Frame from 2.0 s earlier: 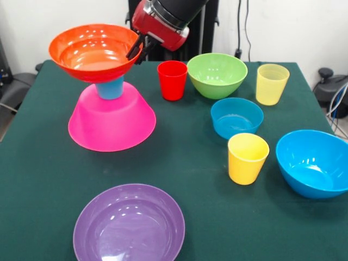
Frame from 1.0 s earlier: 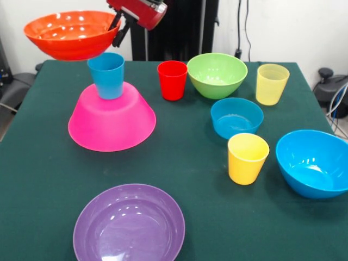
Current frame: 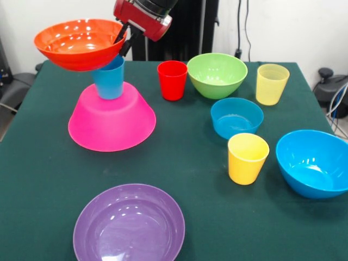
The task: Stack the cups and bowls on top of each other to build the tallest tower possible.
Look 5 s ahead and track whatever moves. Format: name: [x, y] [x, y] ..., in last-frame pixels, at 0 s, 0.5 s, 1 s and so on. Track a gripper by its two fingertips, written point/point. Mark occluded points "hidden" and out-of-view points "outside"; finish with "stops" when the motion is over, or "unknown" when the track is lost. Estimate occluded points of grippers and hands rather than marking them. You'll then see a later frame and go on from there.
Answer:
orange bowl: [81, 44] [82, 45] [81, 46] [85, 50] [88, 52] [90, 51] [93, 49] [97, 48] [99, 47] stops
gripper: [118, 54]/[118, 54] [120, 54]/[120, 54] [119, 55]/[119, 55] [124, 58]/[124, 58] [127, 59]/[127, 59] [126, 58]/[126, 58] [131, 55]/[131, 55] [134, 54]/[134, 54] [137, 53]/[137, 53] stops

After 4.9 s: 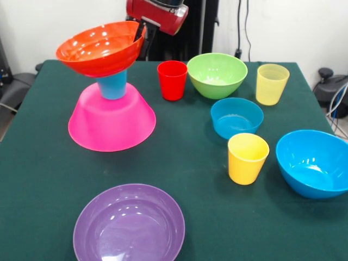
orange bowl: [102, 49] [94, 45] [92, 40] [95, 37] [98, 39] [102, 39] [105, 39] [107, 36] [108, 31] [107, 30] [104, 28]
gripper: [139, 54]/[139, 54] [132, 50]/[132, 50] [131, 44]/[131, 44] [134, 41]/[134, 41] [136, 44]/[136, 44] [138, 44]/[138, 44] [144, 44]/[144, 44] [145, 42]/[145, 42] [146, 36]/[146, 36] [147, 35]/[147, 35] [144, 34]/[144, 34]

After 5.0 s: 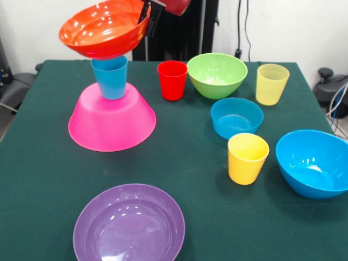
orange bowl: [105, 28] [99, 28] [109, 35] [144, 45] [167, 43] [156, 31] [153, 18] [152, 8] [145, 11] [136, 18] [133, 21]
gripper: [144, 34]/[144, 34] [138, 33]/[138, 33] [148, 45]/[148, 45] [181, 56]/[181, 56] [200, 56]/[200, 56] [187, 45]/[187, 45] [185, 31]/[185, 31] [187, 20]/[187, 20] [181, 24]/[181, 24] [171, 32]/[171, 32] [169, 32]/[169, 32]

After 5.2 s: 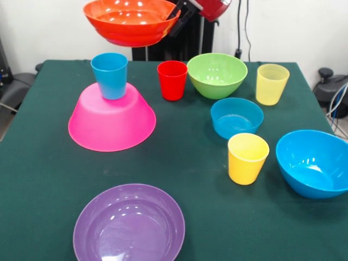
orange bowl: [132, 21] [127, 23] [125, 25] [121, 27] [115, 28] [110, 30] [103, 33] [102, 33] [105, 35] [108, 37] [109, 37]
gripper: [168, 33]/[168, 33] [162, 35]/[162, 35] [161, 37]/[161, 37] [156, 38]/[156, 38] [151, 39]/[151, 39] [146, 41]/[146, 41] [139, 43]/[139, 43] [137, 43]/[137, 43] [141, 46]/[141, 46] [144, 47]/[144, 47] [144, 47]/[144, 47]

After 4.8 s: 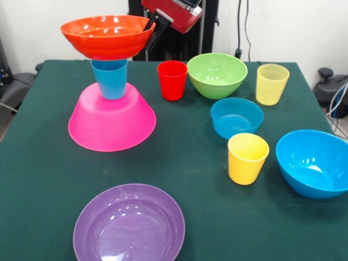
orange bowl: [108, 37] [111, 38] [113, 39] [113, 39] [118, 42] [118, 44] [117, 42] [115, 36] [112, 34] [109, 32] [107, 32]
gripper: [144, 47]/[144, 47] [146, 48]/[146, 48] [148, 49]/[148, 49] [148, 49]/[148, 49] [153, 52]/[153, 52] [153, 54]/[153, 54] [152, 53]/[152, 53] [149, 48]/[149, 48] [146, 46]/[146, 46] [144, 46]/[144, 46] [142, 45]/[142, 45]

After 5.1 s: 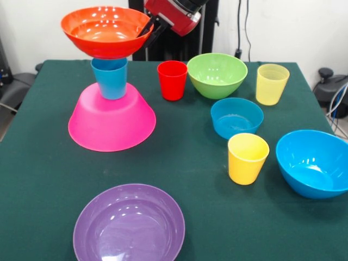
orange bowl: [107, 32] [107, 35] [106, 40] [105, 42] [104, 44] [105, 46] [108, 44] [108, 37] stops
gripper: [142, 45]/[142, 45] [143, 47]/[143, 47] [143, 52]/[143, 52] [141, 52]/[141, 52] [139, 55]/[139, 55] [141, 57]/[141, 57] [143, 55]/[143, 55] [142, 49]/[142, 49] stops

